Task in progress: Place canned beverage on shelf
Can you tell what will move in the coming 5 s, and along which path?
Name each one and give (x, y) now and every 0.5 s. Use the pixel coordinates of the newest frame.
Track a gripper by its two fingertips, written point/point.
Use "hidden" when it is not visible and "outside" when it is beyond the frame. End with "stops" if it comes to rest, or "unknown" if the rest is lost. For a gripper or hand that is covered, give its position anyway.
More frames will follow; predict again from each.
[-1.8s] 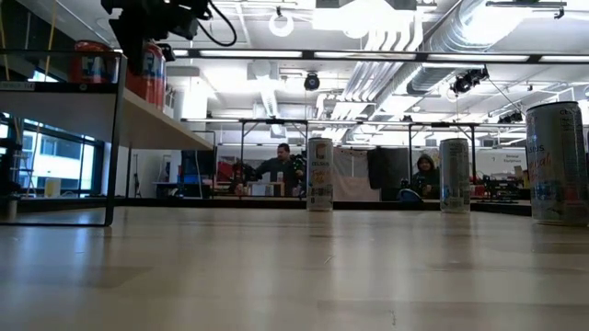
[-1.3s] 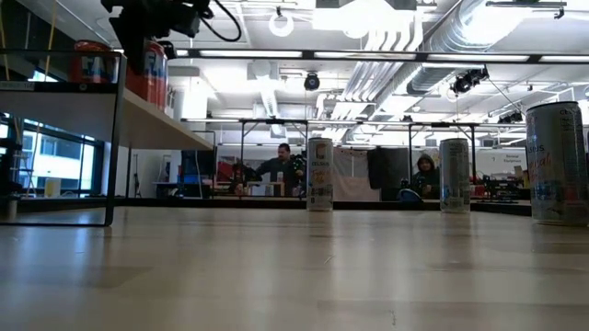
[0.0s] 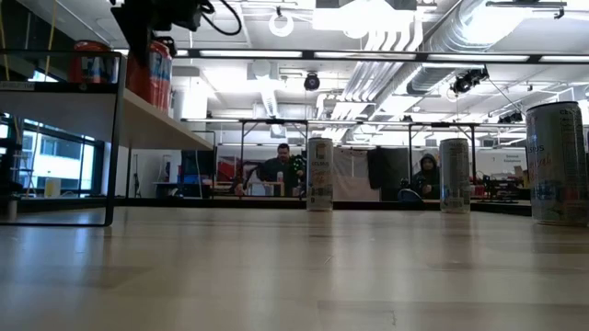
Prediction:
robot's left gripper: (156, 73)/(141, 55) (173, 48)/(161, 29) outside outside outside outside outside outside outside outside outside
robot's right gripper: outside outside (312, 15)/(340, 35) (320, 56)/(344, 65) (310, 94)/(324, 102) (308, 98)/(322, 107) (304, 120)/(317, 129) (308, 137)/(322, 145) (311, 147)/(325, 151) stops

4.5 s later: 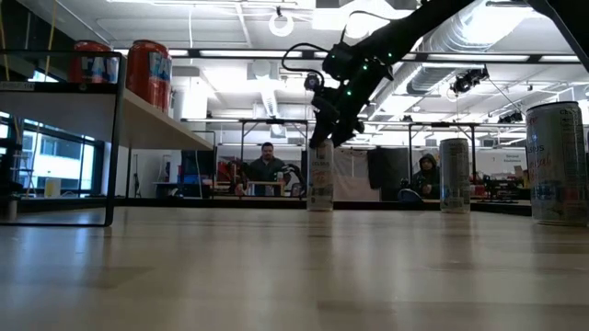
slim white Celsius can: (319, 175) (317, 175) (301, 167) (276, 155) (253, 148) (242, 157) (239, 163) stops
robot's left gripper: outside outside outside outside outside outside outside outside outside (259, 29)/(256, 5) (245, 94)/(235, 80)
robot's right gripper: (312, 147)/(325, 151) (310, 146)/(321, 150) (301, 141)/(311, 148) (280, 111)/(281, 120) (253, 109)/(249, 118) (240, 116)/(233, 120) (238, 124)/(234, 130) (237, 110)/(236, 122) (268, 52)/(269, 64) outside/(322, 11) outside/(334, 2)

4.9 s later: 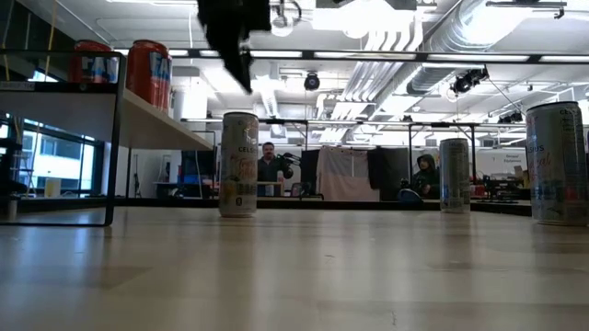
slim white Celsius can: (238, 165) (238, 165) (238, 165) (238, 165) (238, 165) (234, 162) (227, 94) (202, 47) (154, 48) (141, 66) (137, 75)
robot's left gripper: (250, 83)/(242, 68) (254, 105)/(239, 93) (252, 119)/(242, 110) (252, 131)/(241, 122) (249, 135)/(242, 129) (245, 129)/(238, 124) (246, 49)/(241, 39) (200, 23)/(199, 16) (153, 18)/(155, 15) (144, 38)/(146, 34) (133, 62)/(137, 57)

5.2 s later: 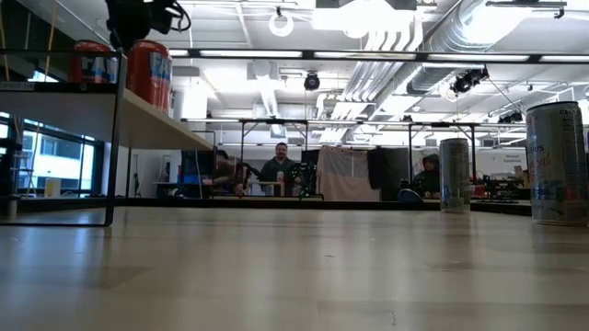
slim white Celsius can: (135, 79) (134, 80) (133, 83) (132, 79) (127, 74) (128, 79) (126, 84) stops
robot's left gripper: (133, 66)/(135, 60) (133, 64)/(137, 58) (133, 64)/(137, 57) (130, 60)/(136, 54) (127, 54)/(133, 47) (131, 60)/(138, 53) (126, 70)/(133, 63) (125, 65)/(132, 58) stops

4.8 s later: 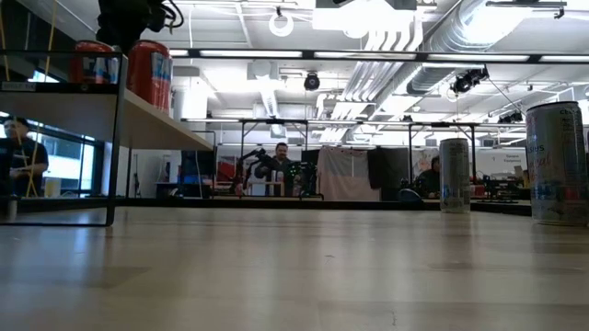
robot's left gripper: (125, 65)/(132, 57) (124, 65)/(132, 57) (123, 65)/(130, 58) (123, 64)/(129, 57) (122, 63)/(129, 57) (123, 63)/(130, 57) (123, 63)/(132, 56) (124, 64)/(135, 57) (142, 62)/(156, 55) (160, 54)/(179, 51) (210, 20)/(231, 6)
robot's right gripper: outside/(334, 3) outside/(334, 3) outside/(334, 2) outside outside outside outside outside outside outside (349, 26)/(363, 34)

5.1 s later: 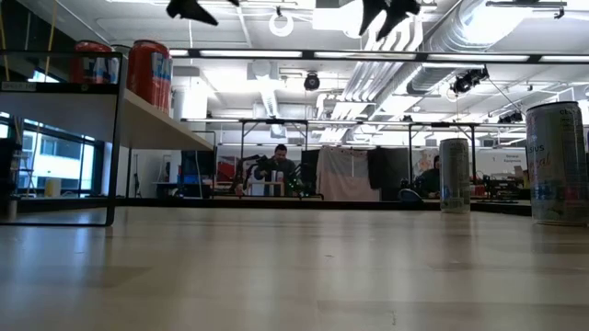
slim white Celsius can: (455, 176) (455, 176) (455, 176) (455, 176) (448, 173) (431, 166) (413, 159) (371, 134) (305, 101) (283, 131) (283, 154)
robot's left gripper: (217, 14)/outside outside outside outside outside outside outside outside outside outside outside
robot's right gripper: (360, 36)/(375, 42) (404, 74)/(423, 72) (428, 115)/(454, 108) (420, 126)/(457, 123) (437, 152)/(477, 147) (438, 164)/(468, 162) (431, 163)/(456, 160) (365, 114)/(381, 121) (300, 75)/(304, 83) (290, 111)/(280, 116) (289, 131)/(274, 134)

